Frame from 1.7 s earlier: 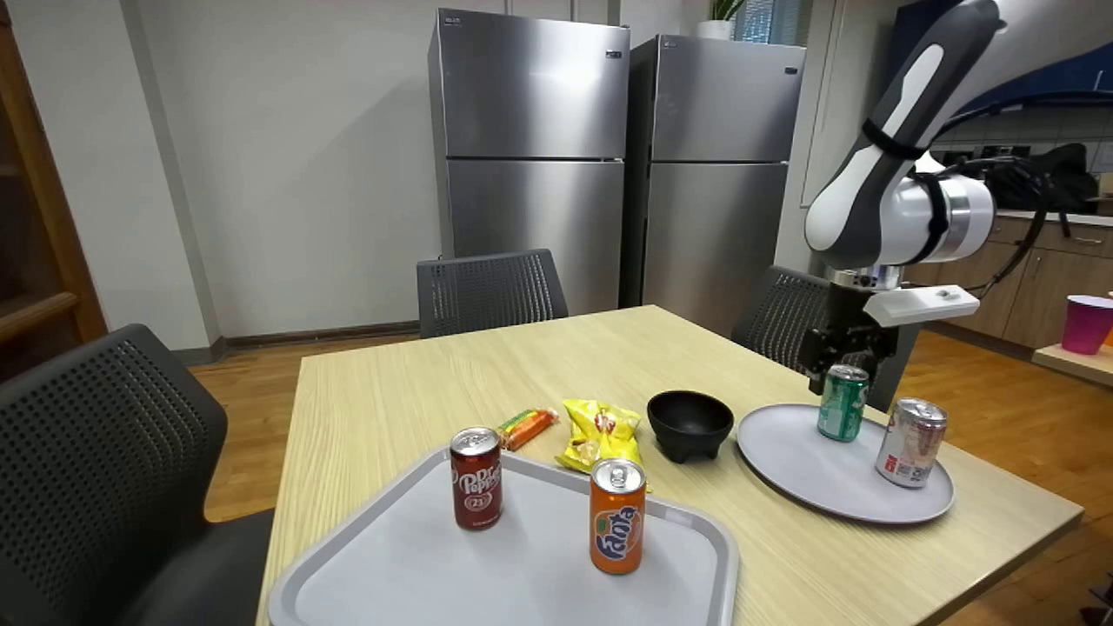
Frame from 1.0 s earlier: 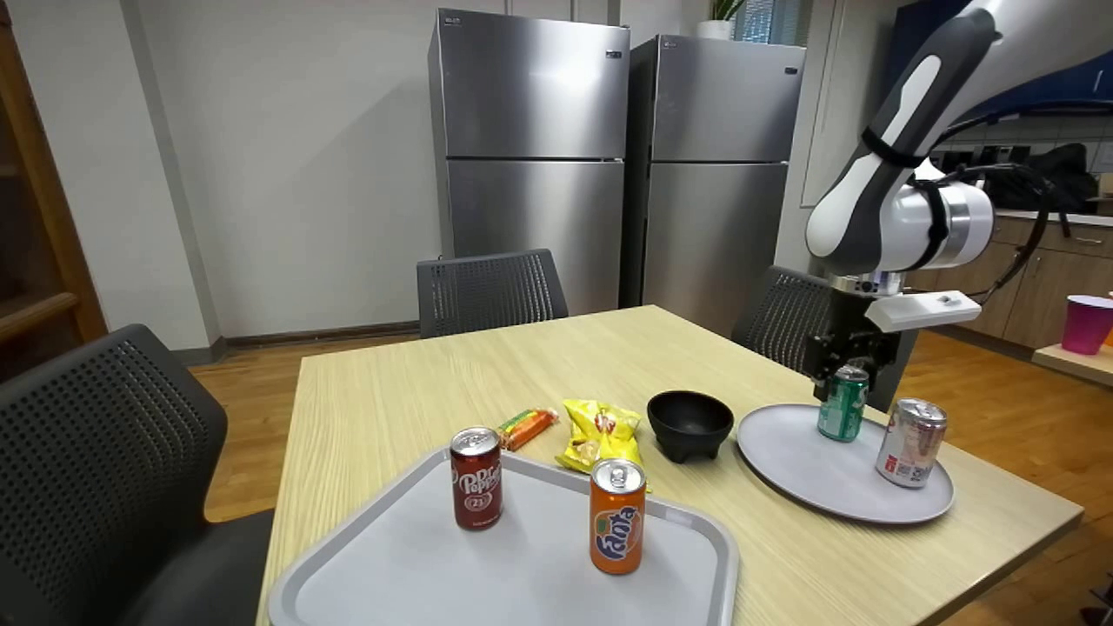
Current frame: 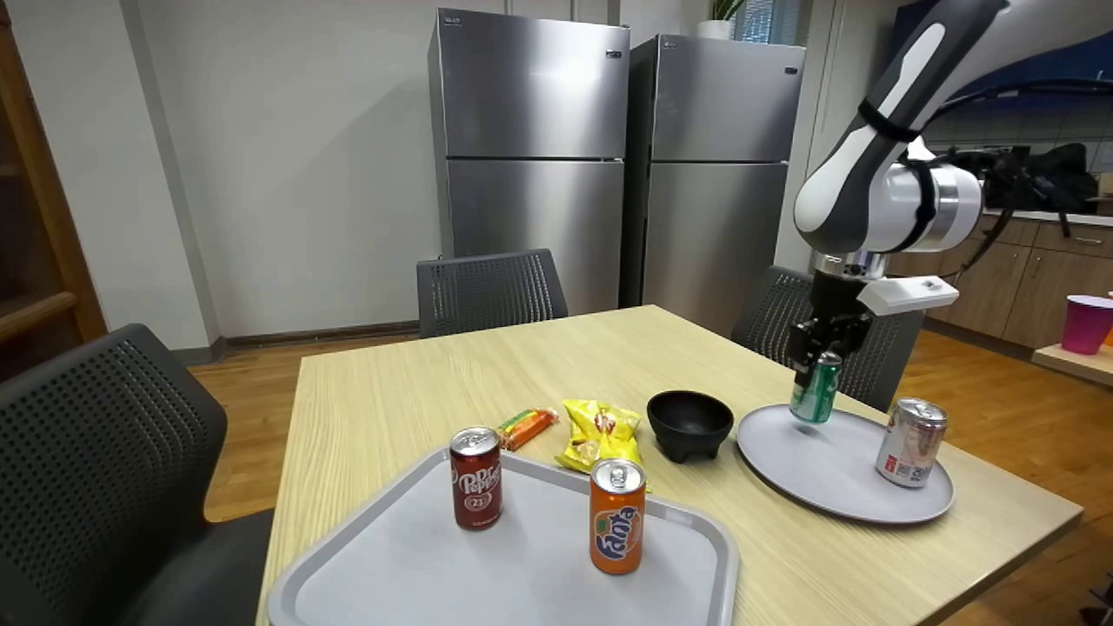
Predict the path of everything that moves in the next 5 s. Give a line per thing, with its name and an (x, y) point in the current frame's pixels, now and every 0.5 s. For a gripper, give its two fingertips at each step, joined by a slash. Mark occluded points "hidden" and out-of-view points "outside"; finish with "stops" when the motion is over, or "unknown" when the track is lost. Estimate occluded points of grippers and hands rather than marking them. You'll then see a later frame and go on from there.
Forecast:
green soda can: (816, 386) (791, 365) (758, 355) (708, 362) (649, 375) (596, 394) (547, 417) (519, 477) (497, 534) (479, 560) (465, 562)
gripper: (830, 378)/(805, 386) (799, 348)/(778, 356) (770, 342)/(753, 353) (721, 345)/(707, 361) (654, 355)/(642, 375) (594, 365)/(583, 391) (552, 391)/(541, 423) (519, 443)/(510, 486) (506, 501)/(500, 556) (481, 520)/(466, 575) (470, 521)/(453, 575)

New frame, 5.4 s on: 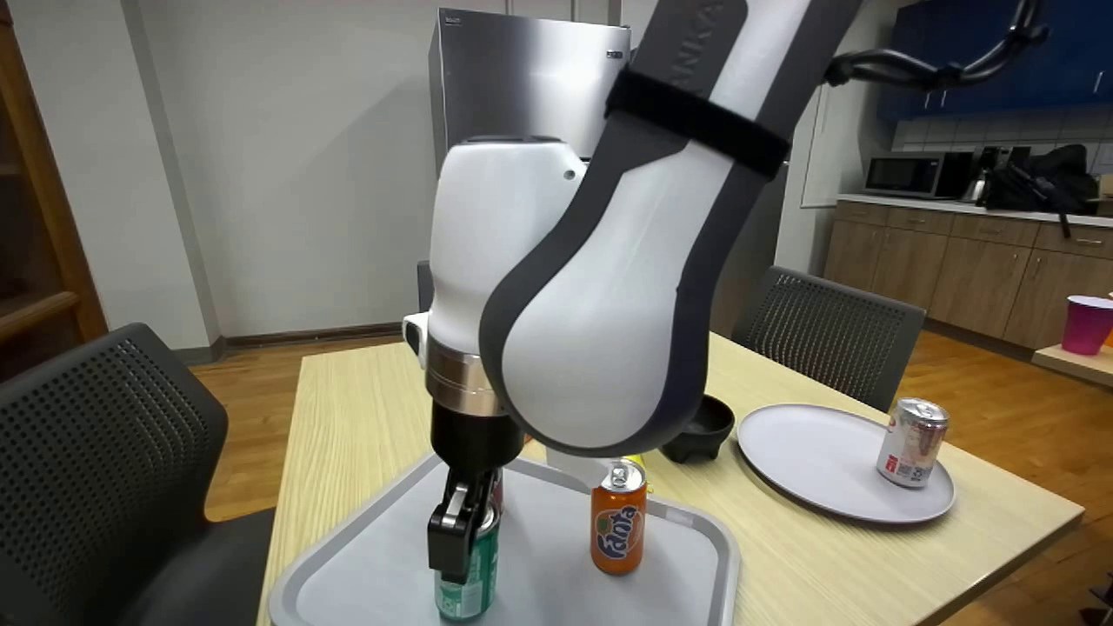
gripper: (472, 522)/(456, 576) (476, 503)/(454, 580) (472, 460)/(448, 532) (502, 411)/(479, 470) (570, 380)/(550, 428) (654, 359)/(635, 399) (738, 351)/(712, 382) (805, 350)/(771, 373) (843, 351)/(807, 370) stops

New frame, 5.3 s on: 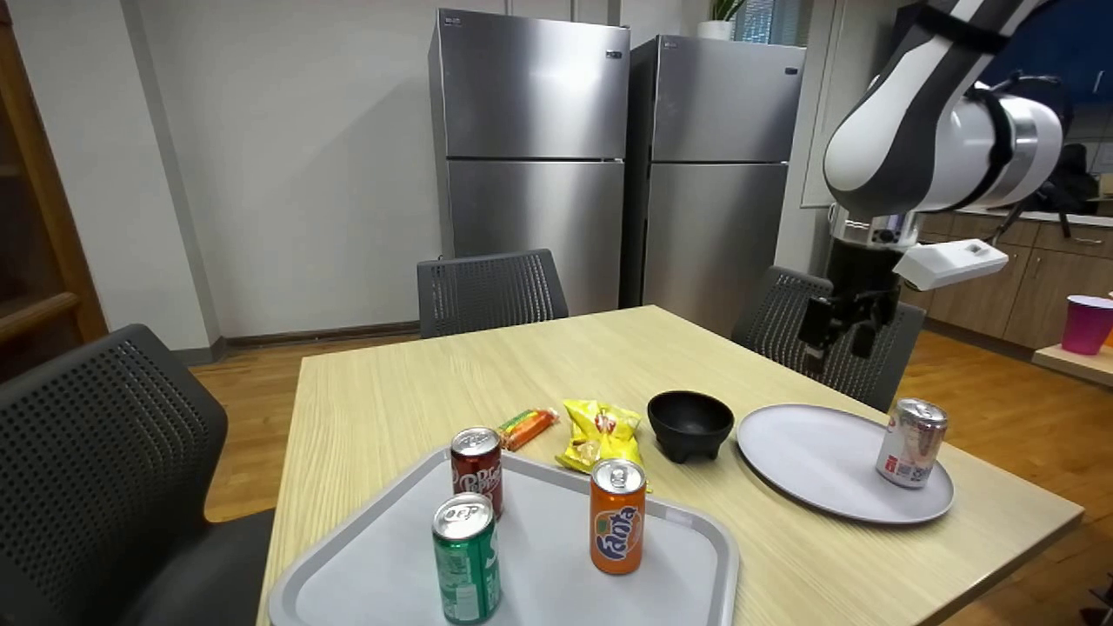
silver soda can: (910, 442) (910, 442) (910, 442) (910, 442) (910, 442) (910, 442) (910, 442) (910, 442) (899, 427) (882, 396) (855, 386)
gripper: (857, 356)/(819, 373) (902, 361)/(862, 376) (939, 377)/(897, 392) (946, 389)/(903, 404) (938, 408)/(896, 425) (932, 423)/(890, 441) (928, 425)/(891, 441) (922, 430)/(895, 442) (909, 416)/(882, 428) (894, 379)/(868, 391) (862, 367)/(841, 383)

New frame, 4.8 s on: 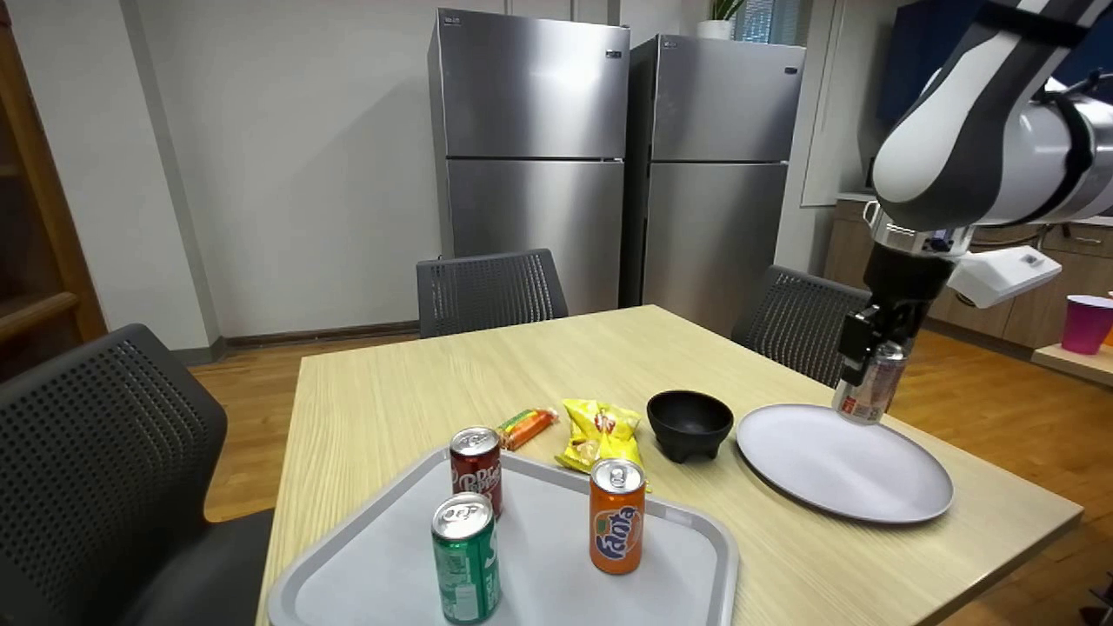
silver soda can: (871, 381) (830, 394) (788, 411) (747, 428) (704, 444) (666, 460) (636, 500) (635, 563) (645, 597) (644, 603) (631, 603)
gripper: (877, 368)/(854, 383) (834, 374)/(817, 394) (789, 388)/(778, 415) (730, 409)/(720, 441) (688, 420)/(679, 458) (663, 424)/(657, 467) (625, 459)/(624, 514) (618, 526)/(624, 597) (634, 552)/(645, 624) (634, 560)/outside (619, 556)/outside

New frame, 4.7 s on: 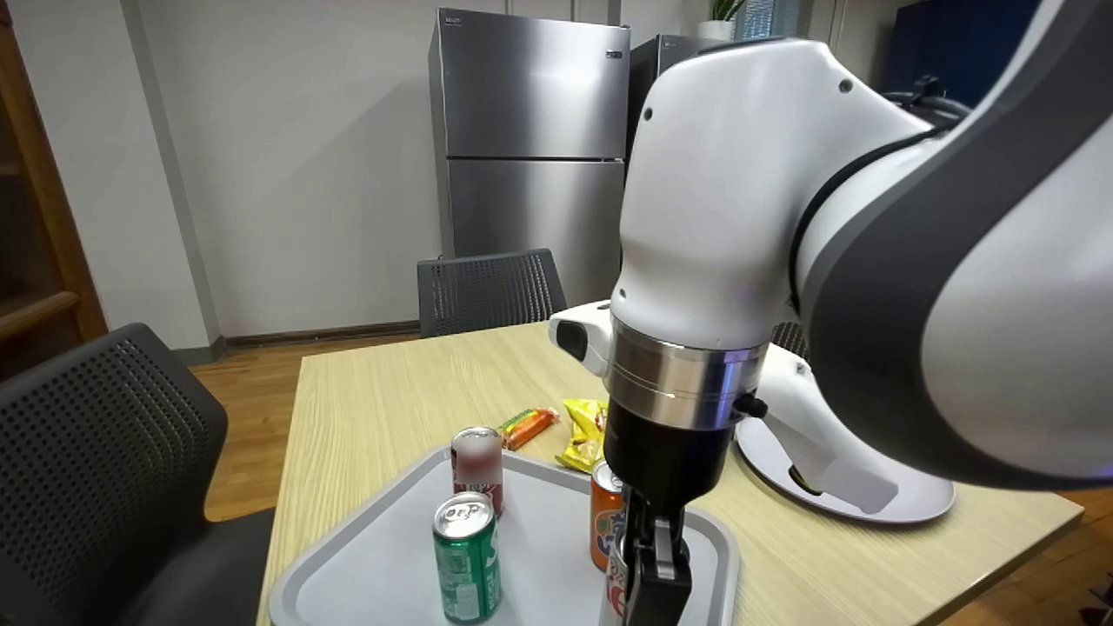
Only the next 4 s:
silver soda can: (642, 603) (626, 604) (617, 617) stops
gripper: (629, 557)/outside (615, 563)/outside (608, 574)/outside (603, 550)/outside (599, 514)/(590, 606) (597, 457)/(582, 532) (620, 394)/(596, 446) (695, 369)/(667, 403) (749, 355)/(718, 384)

